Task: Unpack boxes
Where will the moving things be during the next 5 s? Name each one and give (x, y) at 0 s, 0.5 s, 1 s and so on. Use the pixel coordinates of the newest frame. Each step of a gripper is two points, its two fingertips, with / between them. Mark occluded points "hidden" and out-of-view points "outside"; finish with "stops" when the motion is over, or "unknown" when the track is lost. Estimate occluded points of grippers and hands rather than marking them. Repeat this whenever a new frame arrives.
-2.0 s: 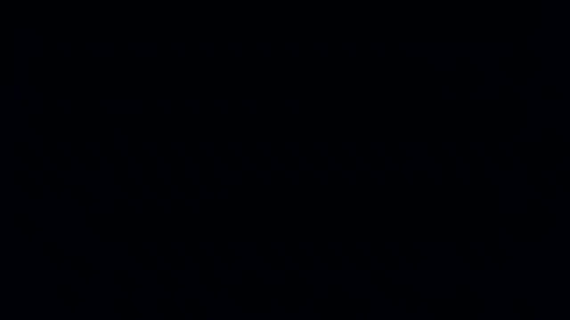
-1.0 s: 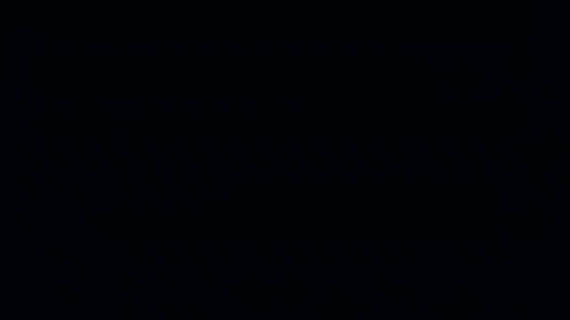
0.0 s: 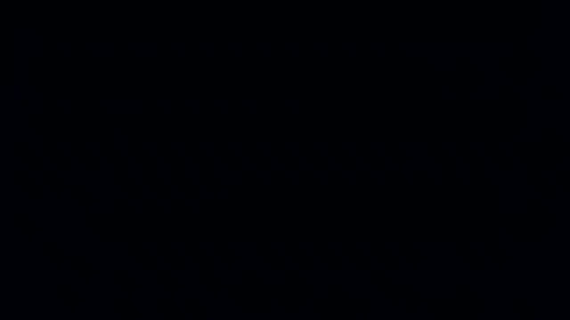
grey box cutter: hidden hidden hidden hidden hidden hidden hidden hidden (353, 12) (354, 64) (323, 92)
left gripper: outside outside outside outside outside (182, 120)/(199, 120) (177, 106)/(195, 106) (172, 92)/(191, 92) (160, 116)/(177, 116) (139, 136)/(157, 136) (130, 133)/(148, 133)
right gripper: outside outside outside outside outside (287, 80)/(313, 85) (295, 53)/(338, 64) (303, 25)/(362, 42) (327, 37)/(367, 28) (332, 82)/(372, 63) (299, 96)/(353, 98)

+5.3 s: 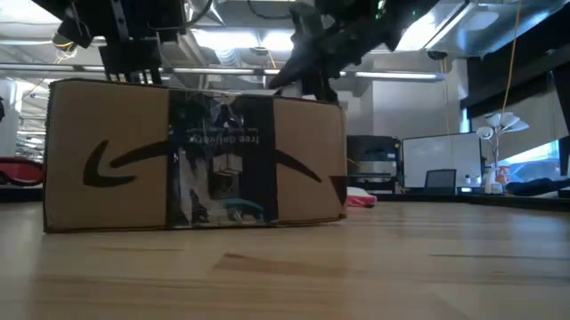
brown cardboard box: (189, 158) (188, 158) (189, 158) (171, 157) (151, 155) (155, 153) (160, 148) (158, 147) (157, 148) stops
grey box cutter: (292, 87) (309, 52) (321, 53) (354, 121) (314, 103) (304, 37) (294, 62) (296, 92) hidden hidden hidden
left gripper: (130, 126)/(150, 126) (136, 114)/(155, 114) (156, 129)/(175, 129) (121, 128)/(141, 128) (134, 101)/(155, 101) (155, 116)/(174, 116) (167, 109)/(186, 109) (165, 105)/(183, 105) outside outside outside
right gripper: (270, 86)/(330, 105) (277, 36)/(331, 83) (283, 49)/(337, 59) (324, 119)/(366, 114) (301, 89)/(339, 113) (268, 26)/(318, 68) (261, 57)/(314, 80) (273, 87)/(317, 107) (285, 88)/(323, 102) (294, 88)/(328, 97) (294, 83)/(329, 94)

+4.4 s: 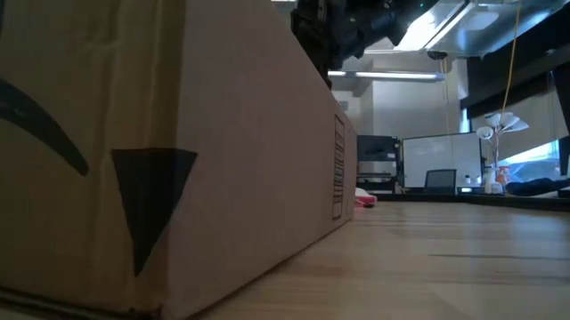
brown cardboard box: (157, 149) (158, 151) (159, 153) (182, 157) (217, 160) (246, 160) (267, 160) (267, 160) (246, 160) (159, 160) (159, 160)
grey box cutter: hidden hidden hidden hidden hidden hidden hidden hidden hidden (396, 15) (426, 5)

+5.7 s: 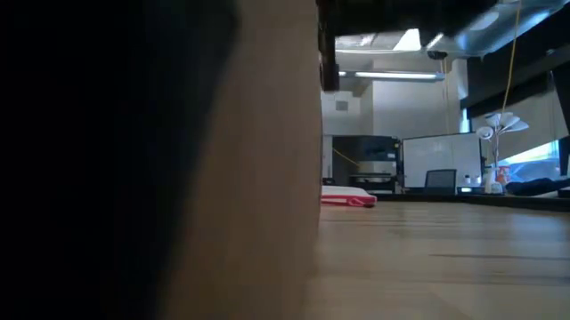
brown cardboard box: (159, 160) (159, 160) (159, 160) (161, 160) (285, 160) stops
right gripper: outside outside (240, 89)/(258, 98) (240, 101)/(258, 110) outside outside outside outside outside outside outside

